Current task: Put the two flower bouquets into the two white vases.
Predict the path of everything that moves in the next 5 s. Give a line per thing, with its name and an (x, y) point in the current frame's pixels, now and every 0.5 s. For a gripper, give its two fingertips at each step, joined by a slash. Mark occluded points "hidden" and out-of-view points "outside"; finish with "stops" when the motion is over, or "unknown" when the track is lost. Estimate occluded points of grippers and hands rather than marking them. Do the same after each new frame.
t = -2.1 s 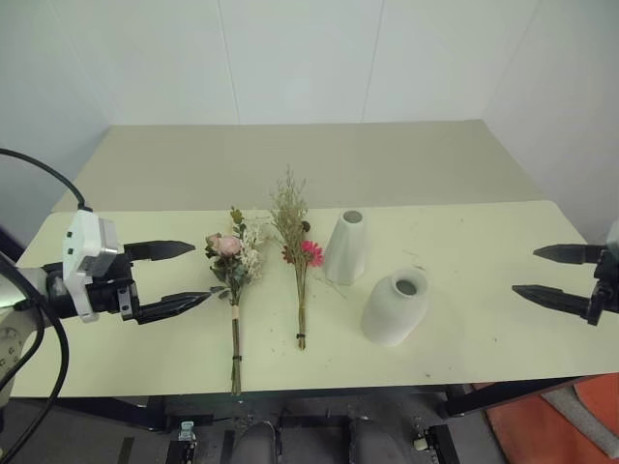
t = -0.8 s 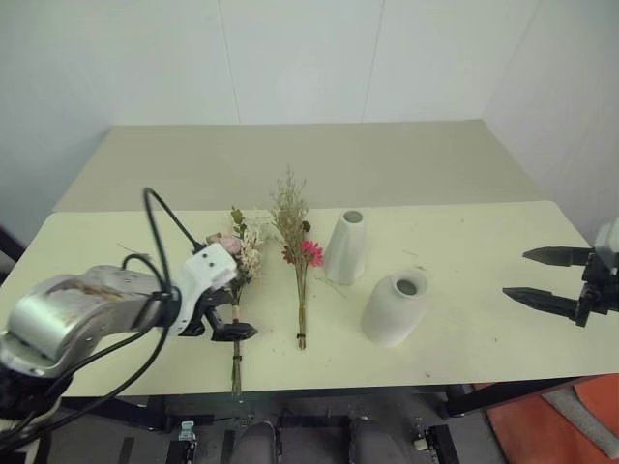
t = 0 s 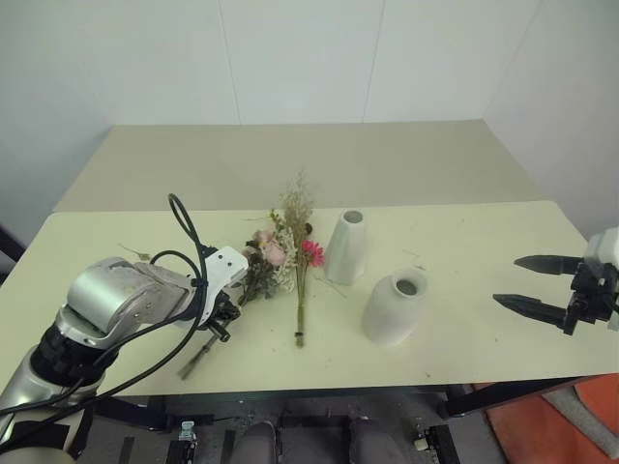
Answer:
pink rose bouquet: (256, 277) (208, 242) (226, 77) (324, 65) (399, 73) (406, 82) (406, 83) (398, 91) (397, 115) (396, 143) (402, 167)
left gripper: (236, 305)/(241, 311) (186, 271)/(191, 276) (224, 146)/(229, 151) (318, 118)/(322, 123) (386, 117)/(391, 122) (389, 133)/(394, 138) (390, 136)/(395, 141) (375, 150)/(380, 155) (348, 170)/(360, 182) (315, 194)/(334, 214) (280, 234)/(304, 257)
right gripper: (514, 262)/(492, 297) (517, 262)/(495, 296) (511, 255)/(488, 289) (508, 252)/(485, 287) (507, 252)/(483, 287) (516, 244)/(488, 278) (531, 239)/(499, 270) stops

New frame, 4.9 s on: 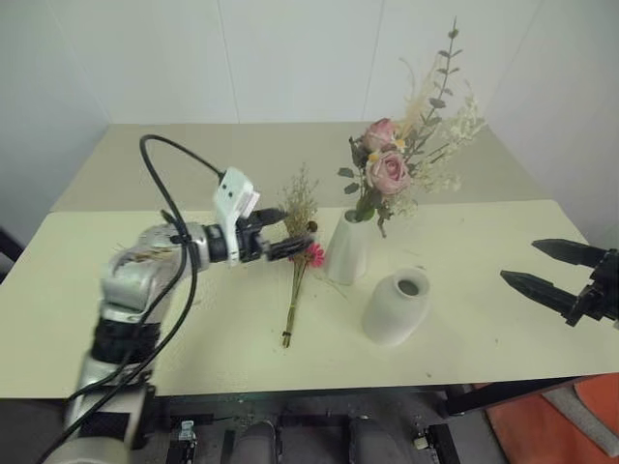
dried grass bouquet with magenta flower: (300, 251) (304, 249) (301, 247) (282, 161) (337, 79) (433, 73) (484, 106) (497, 144) (500, 169) (501, 198) (508, 214)
left gripper: (288, 214)/(313, 240) (284, 249)/(300, 264) (289, 267)/(296, 274) (264, 209)/(269, 214) (317, 150)/(322, 155) (403, 150)/(409, 155) (443, 188)/(448, 193) (452, 220)/(458, 225) (440, 234)/(449, 247) (410, 240)/(429, 274) (358, 231)/(369, 272)
right gripper: (531, 244)/(500, 273) (535, 248)/(507, 280) (542, 254)/(517, 287) (535, 263)/(517, 300) (519, 268)/(512, 312) (523, 263)/(520, 308) (526, 261)/(523, 306) (527, 261)/(523, 305) (528, 260)/(522, 303) (529, 258)/(522, 301) (511, 258)/(502, 299)

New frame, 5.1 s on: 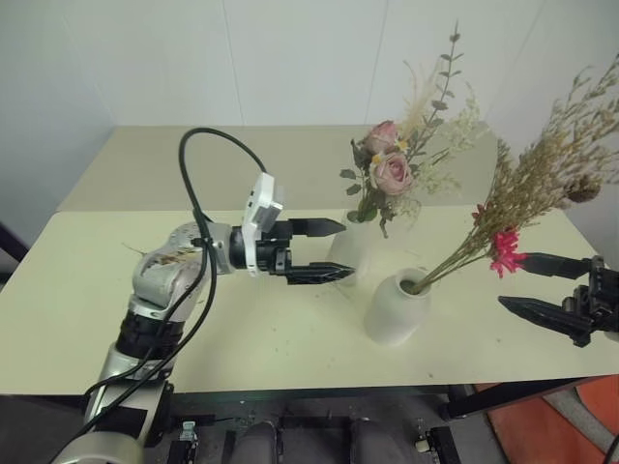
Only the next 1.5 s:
dried grass bouquet with magenta flower: (510, 217) (500, 204) (480, 198) (473, 199)
left gripper: (346, 228)/(355, 271) (292, 220)/(306, 261) (270, 225)/(284, 265) (254, 227)/(268, 266)
right gripper: (507, 258)/(497, 299) (481, 232)/(459, 275) (487, 252)/(470, 292) (496, 271)/(485, 309)

